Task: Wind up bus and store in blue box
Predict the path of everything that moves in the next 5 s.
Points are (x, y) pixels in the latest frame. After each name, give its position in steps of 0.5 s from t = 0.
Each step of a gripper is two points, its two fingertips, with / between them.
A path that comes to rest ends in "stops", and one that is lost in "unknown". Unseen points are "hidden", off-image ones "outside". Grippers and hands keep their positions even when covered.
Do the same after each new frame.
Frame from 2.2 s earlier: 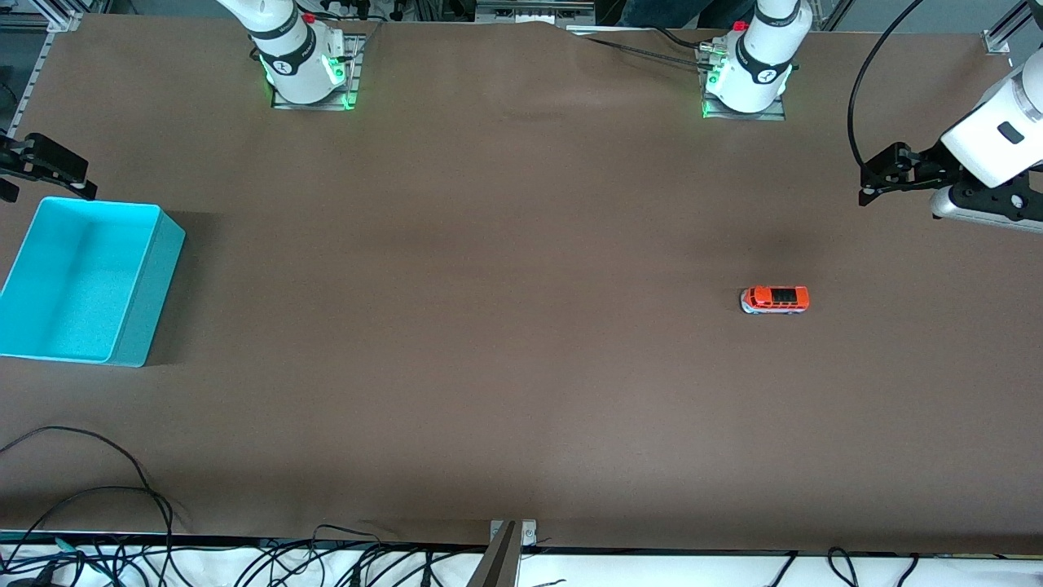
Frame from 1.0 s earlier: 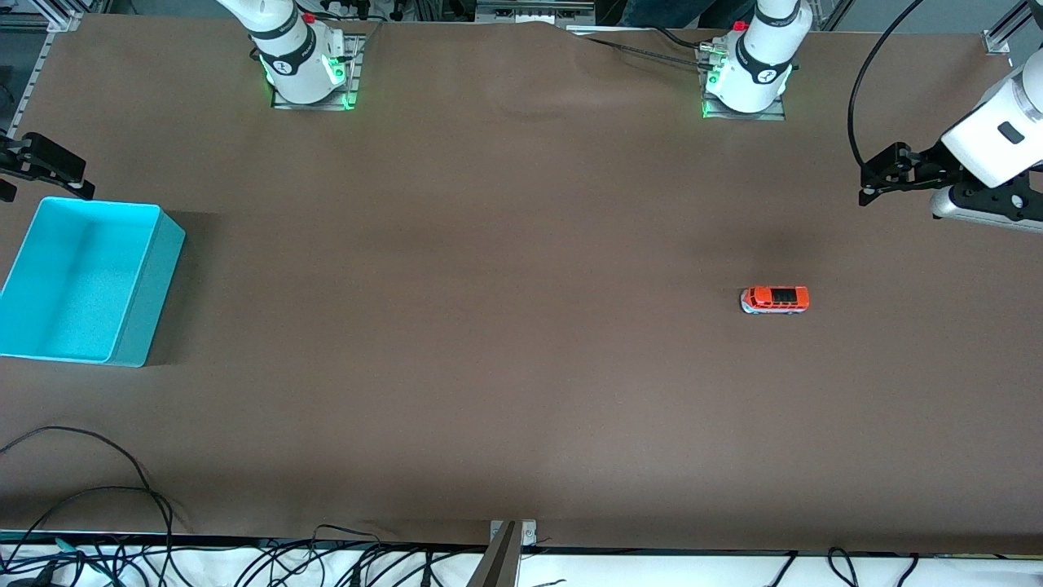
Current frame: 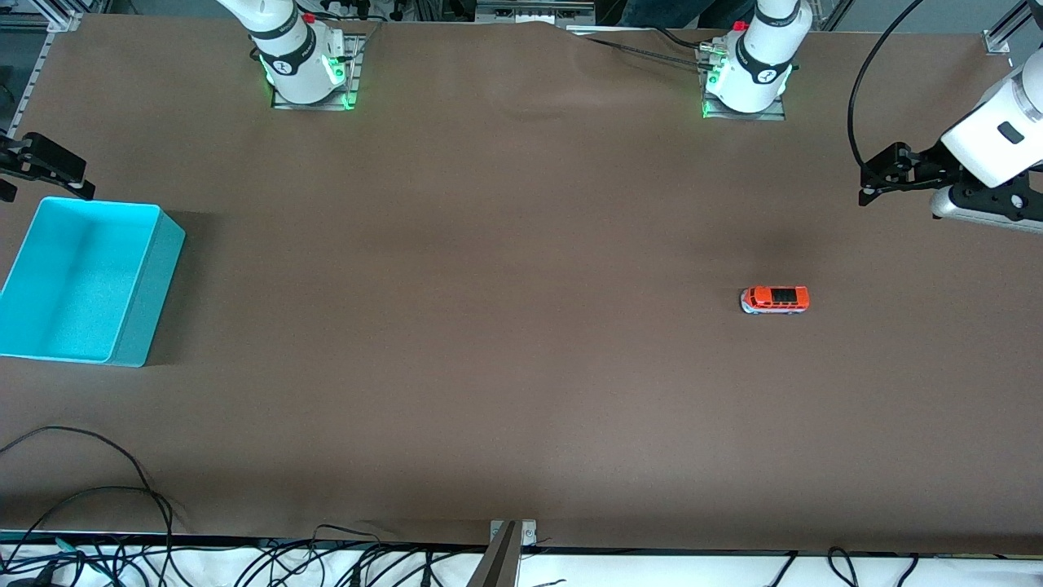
robot's left gripper: (864, 199)/(931, 211) (864, 199)/(931, 211) (859, 200)/(925, 213) (855, 204)/(920, 220) (844, 215)/(903, 244) (832, 243)/(874, 287) (807, 268)/(831, 315) (789, 275)/(800, 319) (781, 280)/(785, 322) (776, 281)/(779, 322) (772, 284)/(773, 315)

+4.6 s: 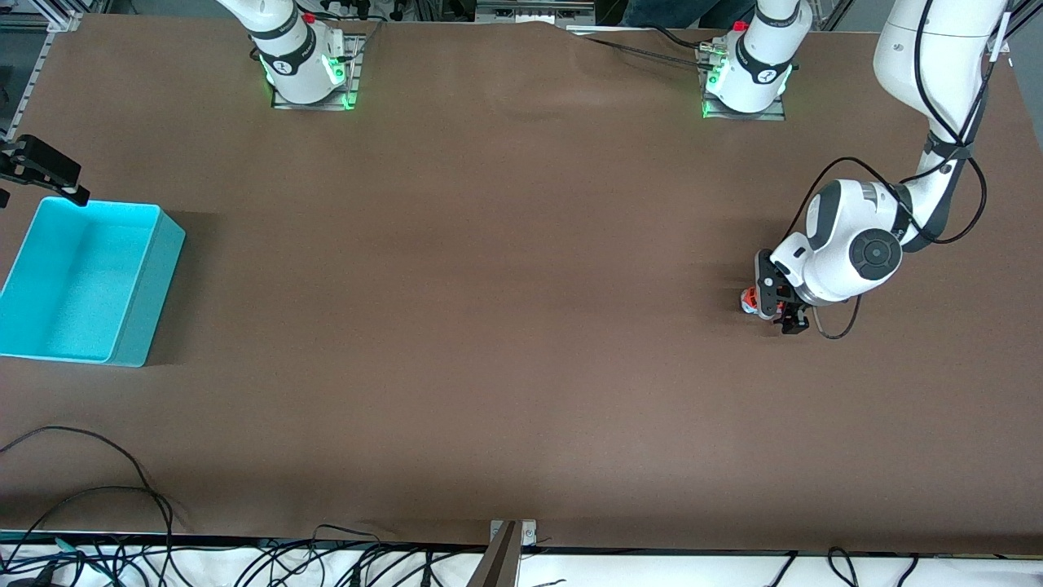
orange toy bus: (774, 300) (774, 300) (775, 300) (786, 300) (808, 300) (841, 302) (870, 302) (889, 301) (906, 300) (913, 300) (917, 299)
robot's left gripper: (775, 279)/(777, 320) (772, 287)/(772, 312) (771, 288)/(772, 311) (782, 288)/(781, 311) (805, 289)/(806, 312) (838, 291)/(839, 314) (867, 291)/(869, 314) (895, 291)/(898, 313) (904, 291)/(907, 313) (910, 291)/(912, 313) (910, 281)/(914, 313)

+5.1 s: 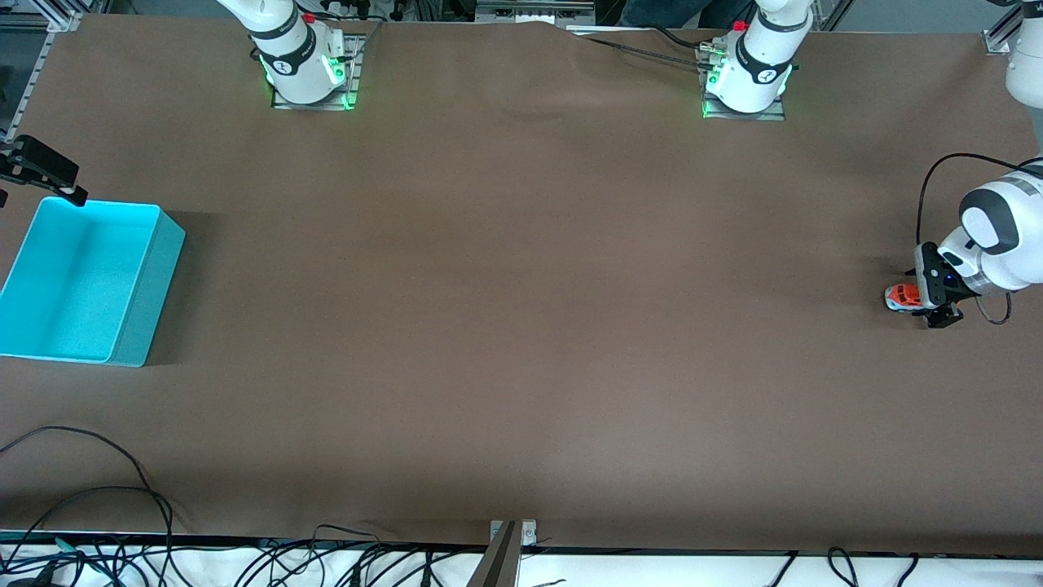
orange toy bus: (918, 298) (878, 297) (728, 292) (558, 289) (387, 286) (217, 284) stops
robot's left gripper: (908, 278)/(914, 315) (934, 273)/(938, 316) (959, 285)/(967, 334) (940, 296)/(953, 350) (914, 269)/(933, 324) (899, 262)/(921, 316) (871, 241)/(903, 294) (831, 217)/(884, 259) (861, 209)/(924, 236) (856, 179)/(920, 201) (847, 176)/(910, 196)
robot's right gripper: (6, 200)/(80, 200) (7, 200)/(81, 199) (7, 200)/(81, 199) (7, 200)/(81, 199) (7, 200)/(81, 199) (7, 200)/(81, 199) (10, 201)/(84, 199) (35, 203)/(106, 199) (70, 222)/(135, 219) (122, 231)/(179, 228) (143, 244)/(194, 244)

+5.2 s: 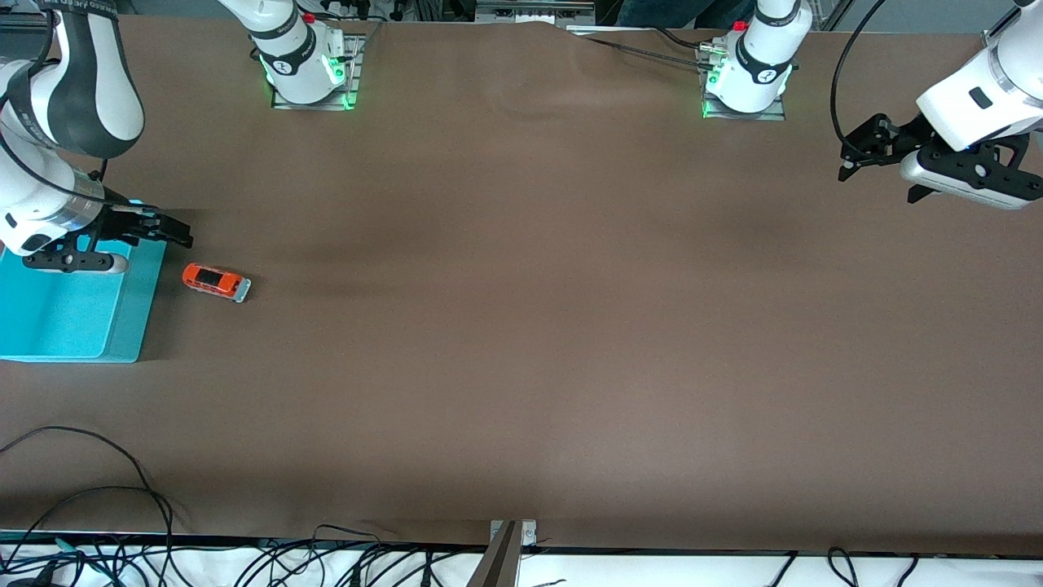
orange toy bus: (217, 284) (217, 284) (217, 284) (217, 284) (217, 284) (217, 284) (215, 283) (207, 281) (191, 269) (165, 246) (125, 226)
robot's left gripper: (844, 175)/(907, 196) (851, 176)/(914, 195) (841, 173)/(904, 193) (846, 174)/(909, 194) (862, 179)/(925, 196) (873, 189)/(937, 204) stops
robot's right gripper: (138, 241)/(187, 243) (163, 242)/(205, 254) (179, 243)/(205, 272) (199, 249)/(208, 286) (204, 257)/(205, 295) (212, 261)/(212, 298) (217, 269)/(217, 296) (214, 275)/(214, 296) (191, 260)/(194, 282) (183, 235)/(199, 252) (134, 216)/(159, 228)

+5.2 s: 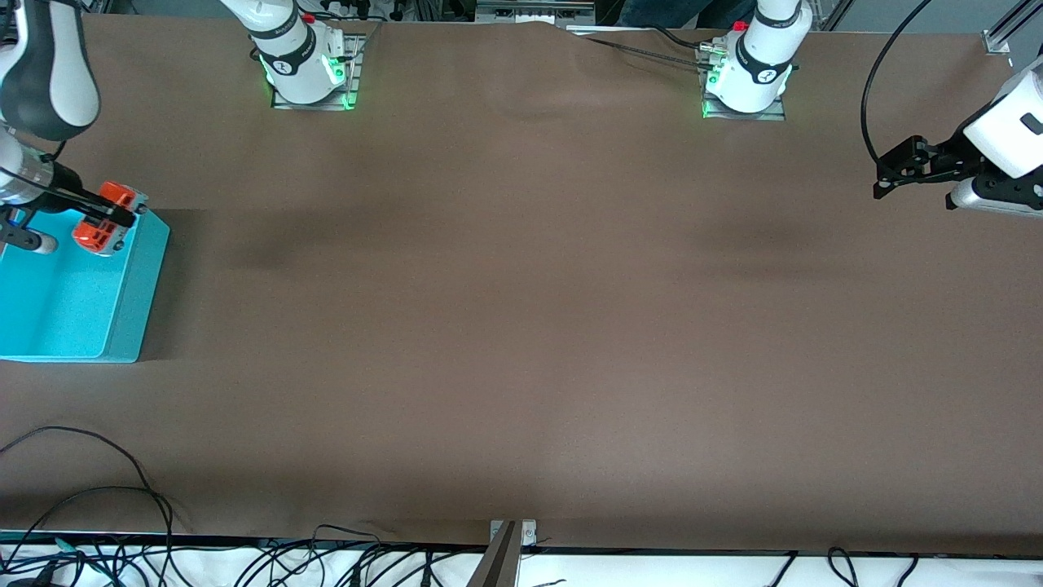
orange toy bus: (109, 218) (71, 225) (56, 242) (59, 250) (71, 252) stops
robot's right gripper: (101, 211)/(128, 222) (67, 218)/(95, 225) (36, 234)/(66, 238) (52, 247)/(80, 250) (64, 247)/(90, 250) (62, 248)/(90, 250) (45, 247)/(92, 251) (18, 229)/(70, 233) (17, 197)/(66, 201) outside/(25, 164) outside/(21, 155)

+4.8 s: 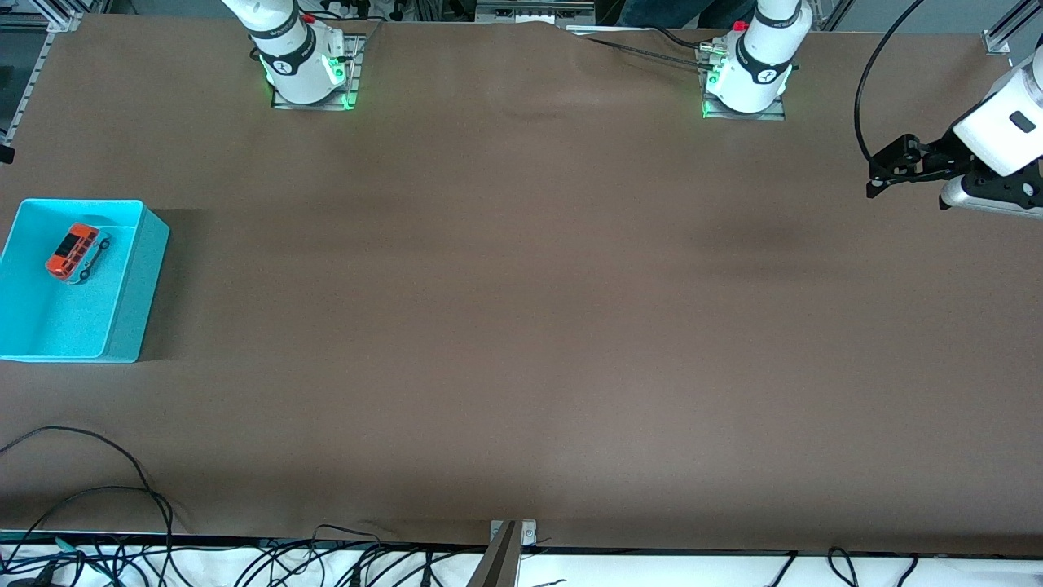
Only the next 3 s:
robot's right gripper: outside/(13, 157) (1, 150)/(52, 154) (76, 161)/(131, 168) (113, 188)/(172, 198) (119, 204)/(180, 212) (104, 207)/(166, 209) (105, 202)/(167, 204)

